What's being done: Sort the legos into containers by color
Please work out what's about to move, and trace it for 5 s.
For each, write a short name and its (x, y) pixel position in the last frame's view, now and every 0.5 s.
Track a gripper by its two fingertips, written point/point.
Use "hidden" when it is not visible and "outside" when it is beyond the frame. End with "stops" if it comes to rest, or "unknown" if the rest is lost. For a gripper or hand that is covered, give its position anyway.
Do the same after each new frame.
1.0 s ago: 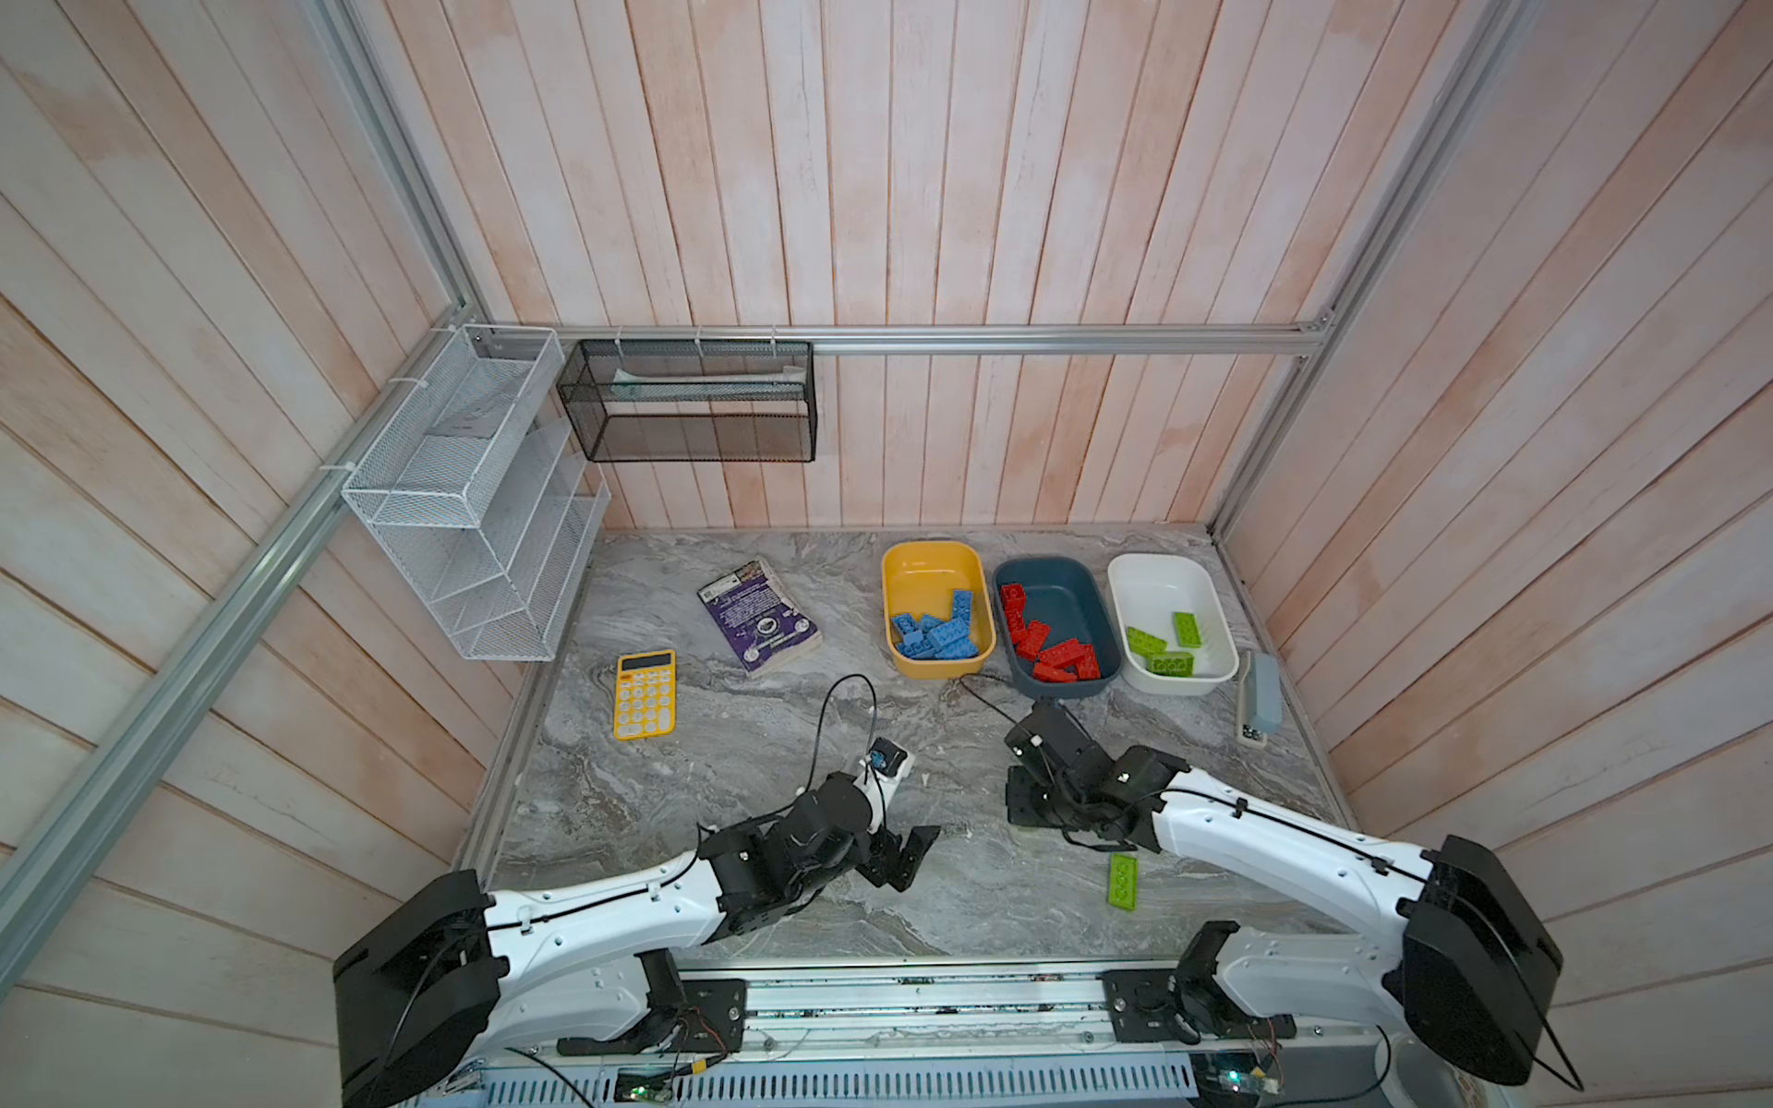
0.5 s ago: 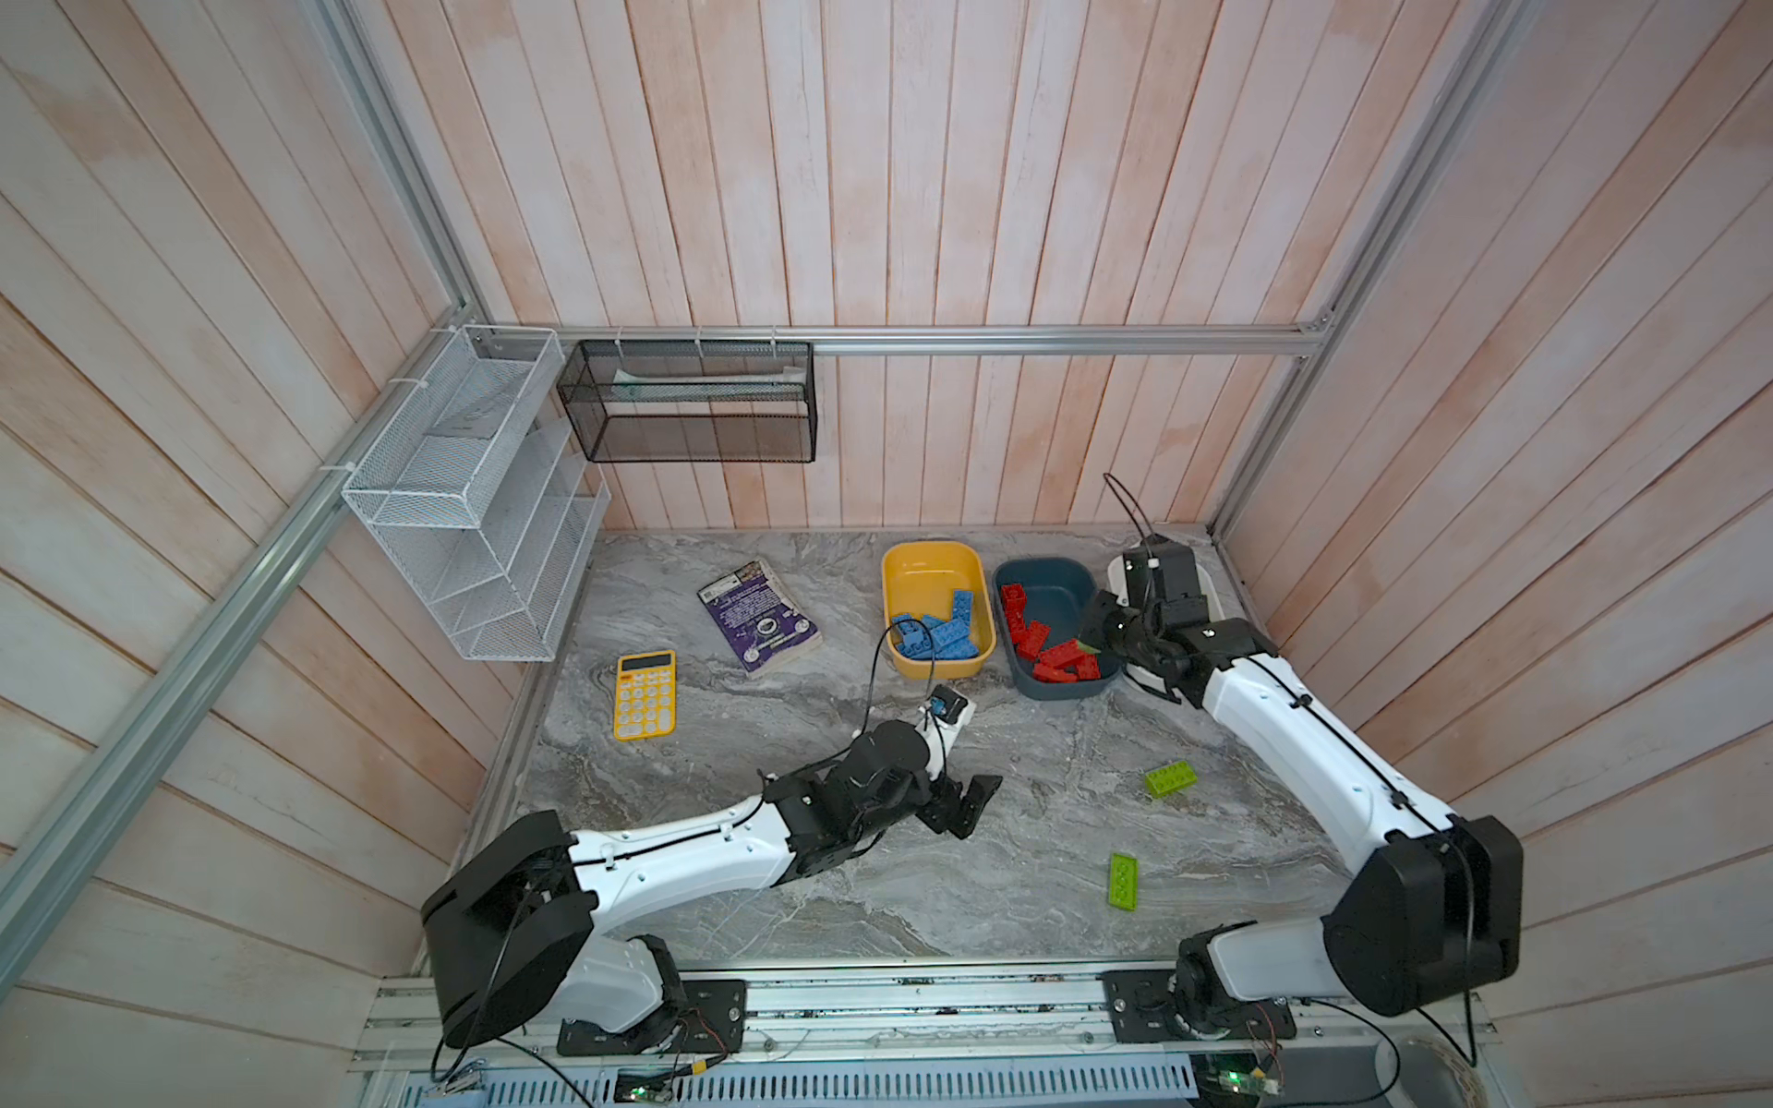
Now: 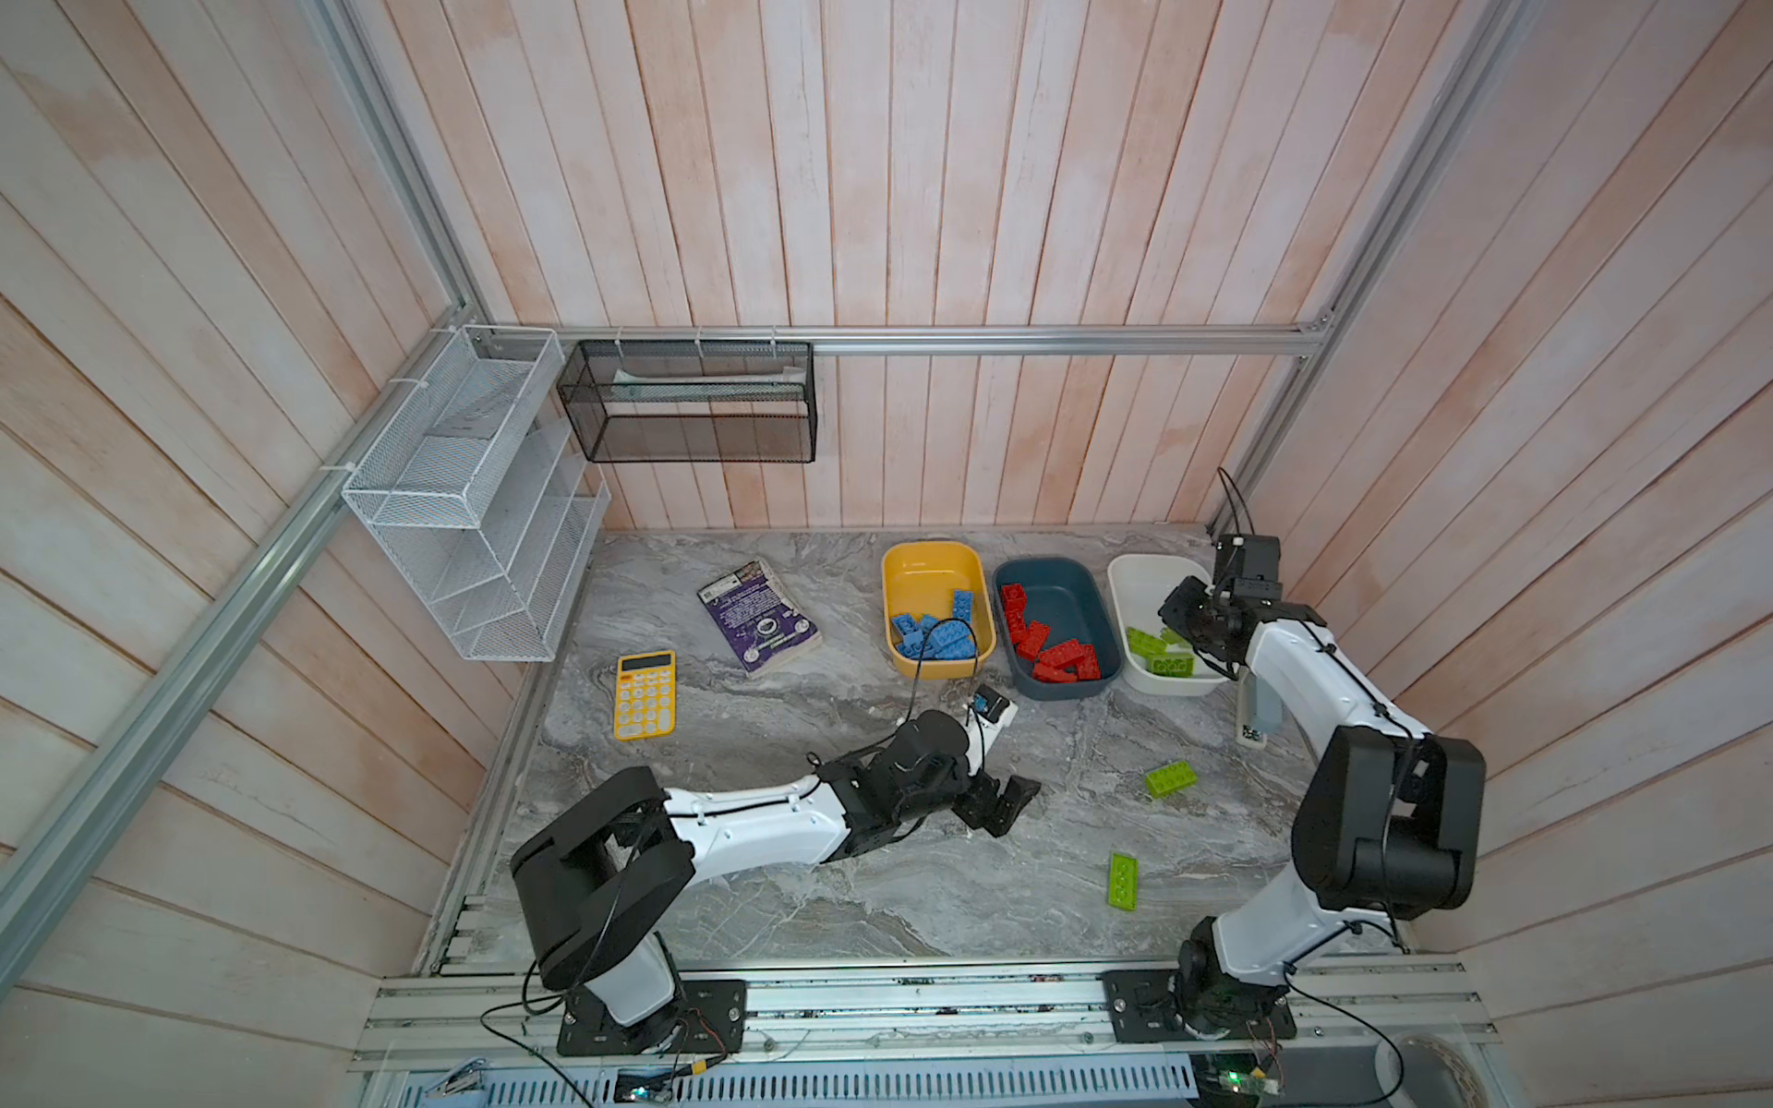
green lego brick: (1169, 778) (1169, 778) (1169, 778) hidden (1163, 784) (1168, 787) (1169, 752) (1164, 690) (1159, 639) (1151, 635) (1143, 634)
left gripper: (1039, 784)/(1000, 834) (1047, 787)/(1005, 836) (1042, 834)/(994, 884) (1057, 863)/(1008, 909) (1067, 874)/(1017, 918) (1071, 871)/(1021, 915) (1072, 849)/(1024, 894) (1072, 814)/(1028, 861) (1072, 787)/(1030, 834) (1070, 791)/(1028, 836) (1043, 799)/(1001, 848)
right gripper: (1180, 598)/(1163, 620) (1185, 583)/(1156, 615) (1119, 637)/(1105, 681) (1133, 708)/(1113, 751) (1147, 735)/(1126, 773) (1161, 746)/(1146, 775) (1168, 717)/(1155, 742) (1170, 656)/(1153, 681) (1172, 603)/(1151, 630) (1172, 585)/(1145, 620) (1119, 637)/(1102, 678)

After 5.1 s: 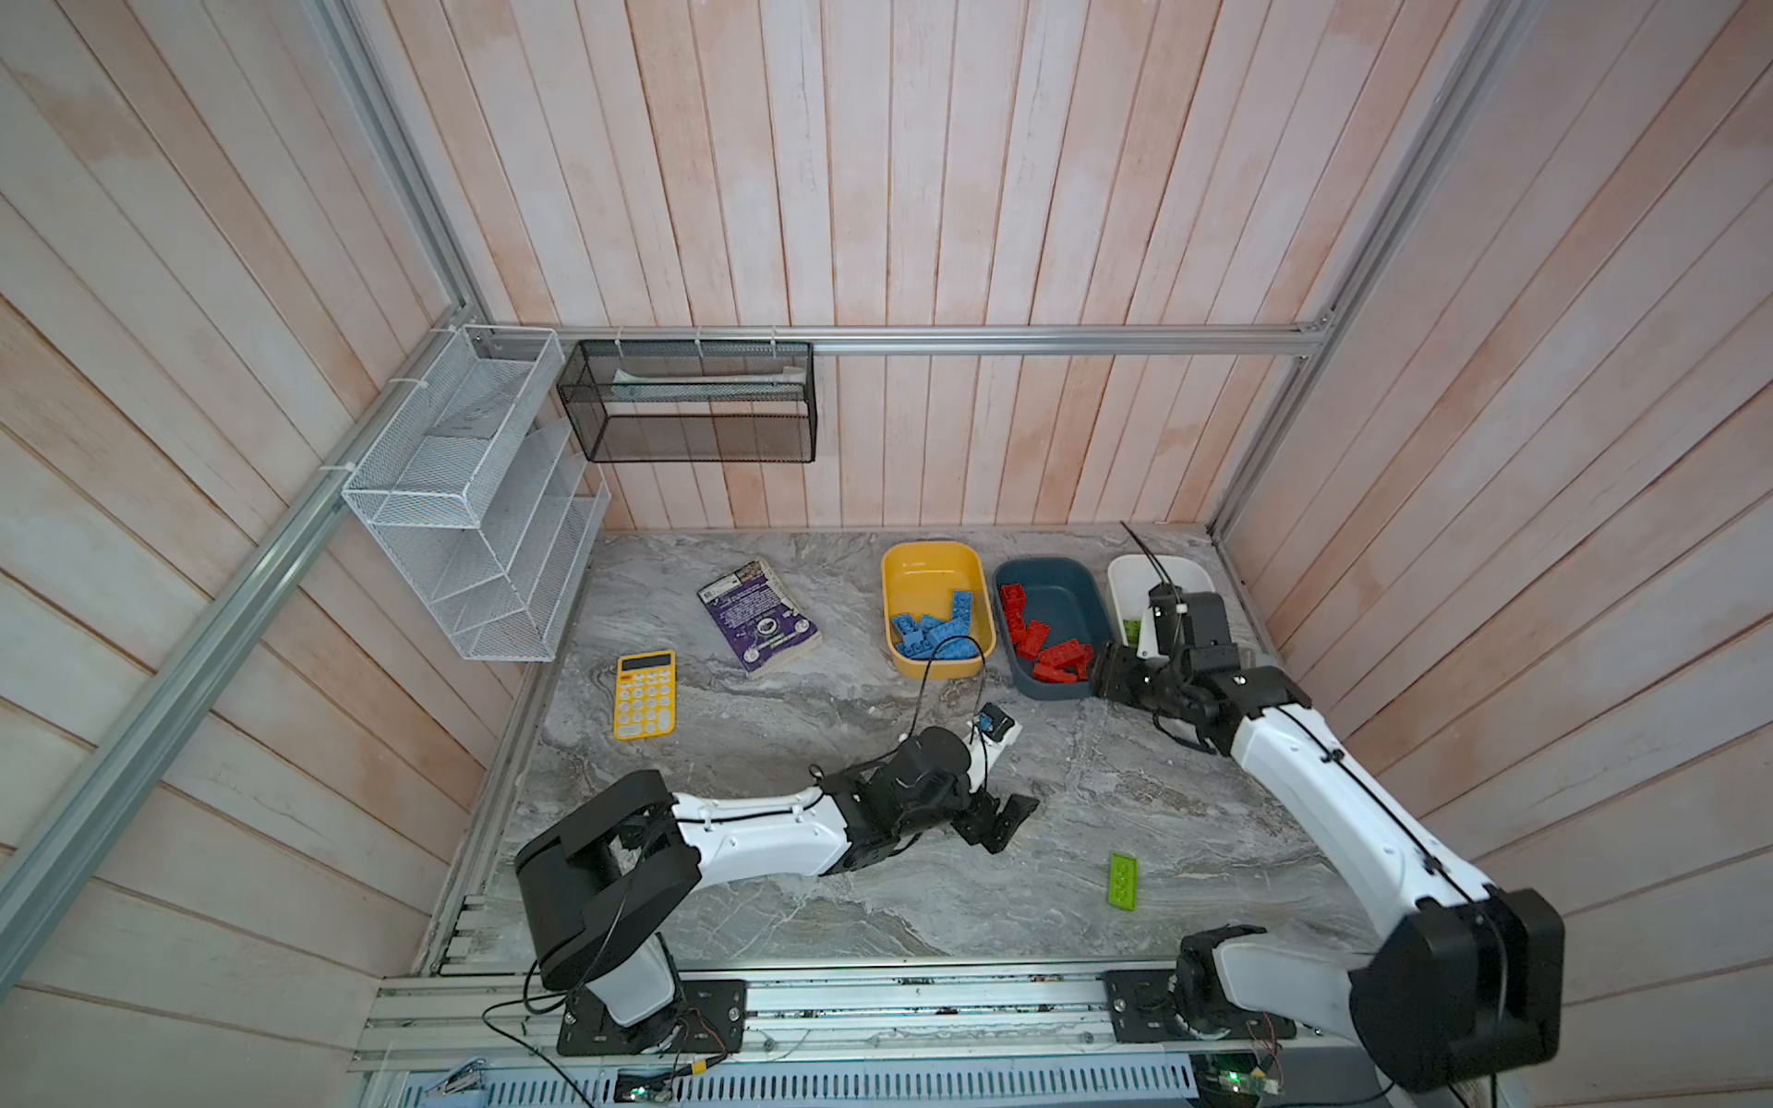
green lego brick: (1122, 881) (1122, 881) (1122, 881) (1104, 872) (1087, 735) (1161, 643) (1156, 632) stops
left gripper: (1036, 801)/(994, 850) (1014, 814)/(975, 864) (1017, 812)/(978, 861) (1017, 812)/(978, 861) (1032, 789)/(991, 844) (1064, 738)/(1028, 790) (1067, 703)/(1033, 753) (1037, 693)/(1009, 743) (896, 685)/(887, 745) (743, 689)/(759, 734) (721, 685)/(735, 732)
right gripper: (1105, 651)/(1091, 692) (1108, 776)/(1094, 820) (1103, 845)/(1089, 881) (1094, 843)/(1082, 870) (1089, 710)/(1075, 733) (1171, 615)/(1152, 640) (1185, 591)/(1155, 619) (1174, 584)/(1146, 617) (1106, 667)/(1100, 705) (1110, 691)/(1104, 721) (1117, 688)/(1107, 724)

